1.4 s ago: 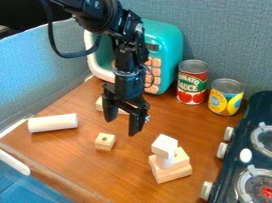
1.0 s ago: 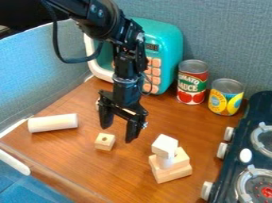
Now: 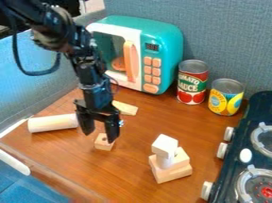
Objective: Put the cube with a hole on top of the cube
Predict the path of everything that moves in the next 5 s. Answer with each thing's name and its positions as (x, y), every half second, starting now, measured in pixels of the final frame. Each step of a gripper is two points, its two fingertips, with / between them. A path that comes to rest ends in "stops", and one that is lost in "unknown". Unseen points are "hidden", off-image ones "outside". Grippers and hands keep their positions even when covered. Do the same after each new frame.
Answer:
wooden cube with a hole: (105, 142) (105, 142) (105, 142) (113, 135) (122, 128) (161, 107) (170, 102) (169, 129) (167, 138) (162, 138) (161, 139)
black robot gripper: (88, 133)/(112, 142) (88, 135)/(113, 143) (92, 142)/(118, 149) (104, 132)/(124, 141) (116, 122)/(131, 133) (158, 99)/(172, 114) (169, 93)/(182, 109) (167, 122)/(181, 138) (164, 131)/(179, 147) (160, 131)/(173, 148) (158, 131)/(174, 153)

